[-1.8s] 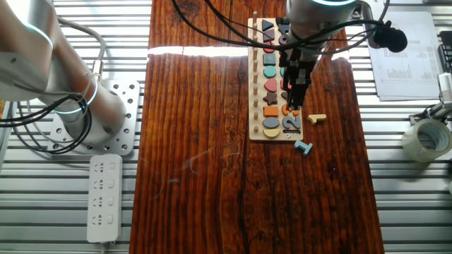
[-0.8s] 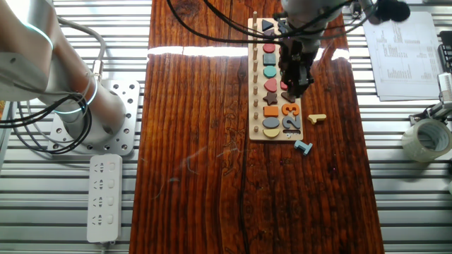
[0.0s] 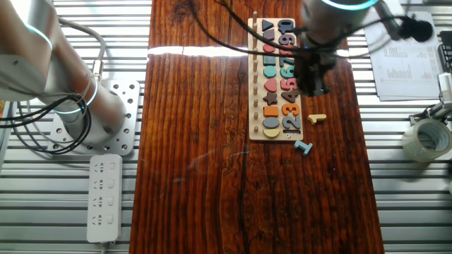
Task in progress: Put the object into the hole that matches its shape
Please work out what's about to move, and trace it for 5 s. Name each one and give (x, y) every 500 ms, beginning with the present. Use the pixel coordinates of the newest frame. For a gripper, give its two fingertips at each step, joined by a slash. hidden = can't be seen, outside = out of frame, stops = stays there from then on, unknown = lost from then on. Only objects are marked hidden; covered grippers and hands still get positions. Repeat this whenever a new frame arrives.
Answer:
gripper: (301, 93)/(301, 93) (319, 104)/(319, 104) (322, 114)/(322, 114) (321, 113)/(324, 119) stops

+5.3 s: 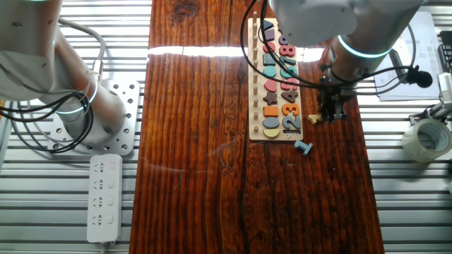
yellow number 1 piece: (316, 118) (316, 118) (316, 118) (316, 118) (316, 118) (317, 118) (312, 120) (299, 126) (293, 129) stops
gripper: (322, 114)/(323, 120) (321, 115)/(323, 121) (321, 116)/(323, 122) (319, 116)/(321, 123) (320, 118)/(321, 121) (321, 116)/(322, 119) (315, 122)/(316, 125) (302, 125)/(302, 129) (297, 128)/(297, 131) stops

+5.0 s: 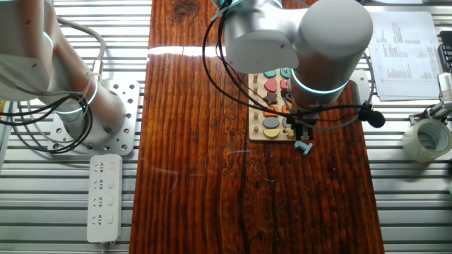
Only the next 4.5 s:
gripper: (298, 130)/(298, 134) (297, 131)/(298, 135) (296, 132)/(296, 135) (296, 131)/(296, 134) (296, 131)/(296, 135) (295, 131)/(296, 135) (296, 130)/(296, 136) (296, 128)/(297, 135) (297, 120)/(299, 130) (296, 123)/(296, 123)

